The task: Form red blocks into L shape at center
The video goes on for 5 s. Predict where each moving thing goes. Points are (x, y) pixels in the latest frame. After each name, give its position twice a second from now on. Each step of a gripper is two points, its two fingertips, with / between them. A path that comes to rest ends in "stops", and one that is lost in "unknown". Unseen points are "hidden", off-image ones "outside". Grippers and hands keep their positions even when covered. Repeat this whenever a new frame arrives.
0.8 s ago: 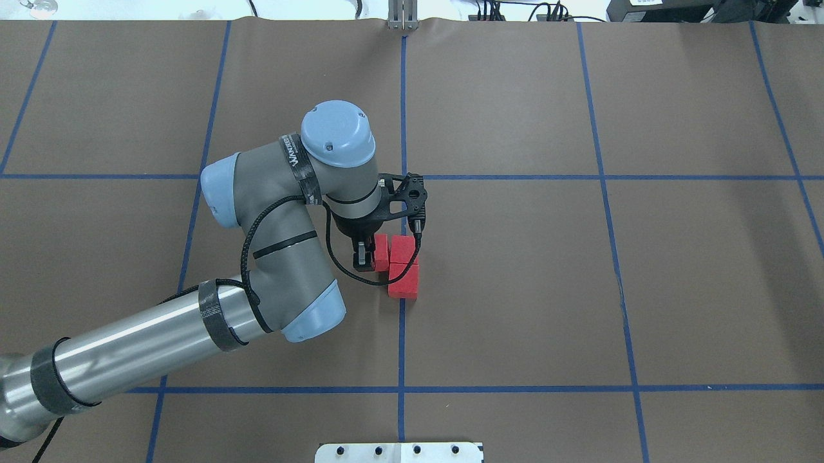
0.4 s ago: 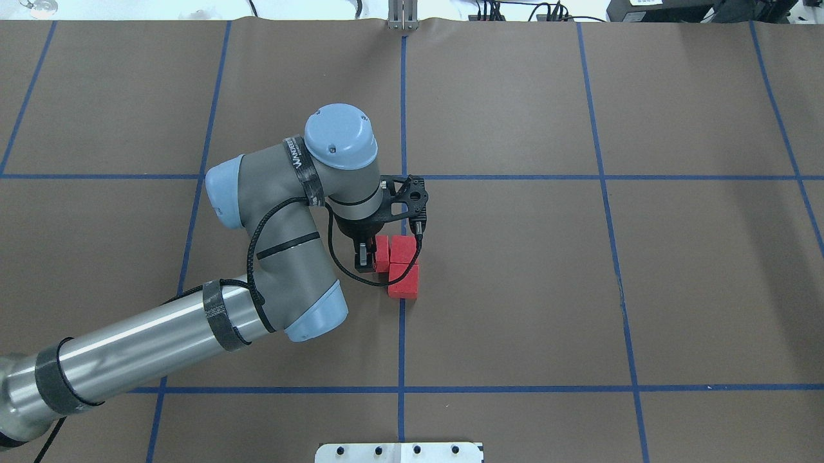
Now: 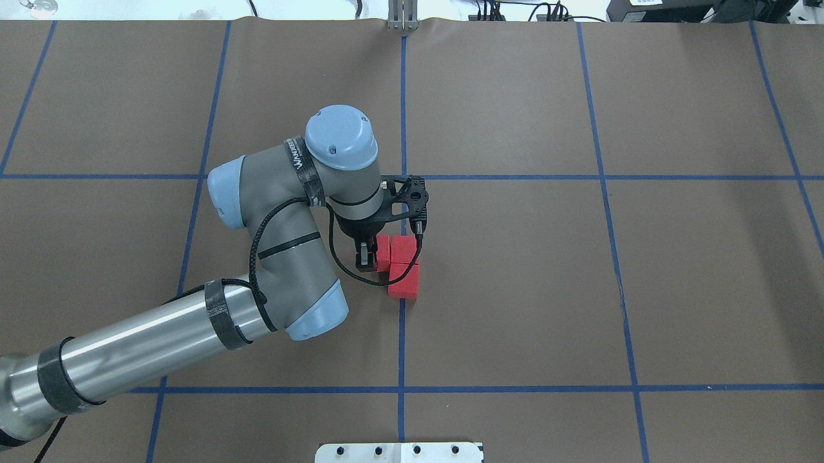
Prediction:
robot's left gripper: (373, 240)/(373, 266) (379, 235)/(378, 261) (379, 233)/(378, 259) (379, 233)/(378, 259) (378, 234)/(378, 260) (379, 236)/(378, 261) (378, 235)/(377, 267) (380, 215)/(379, 261) (318, 161)/(321, 207) (155, 117)/(169, 160) outside

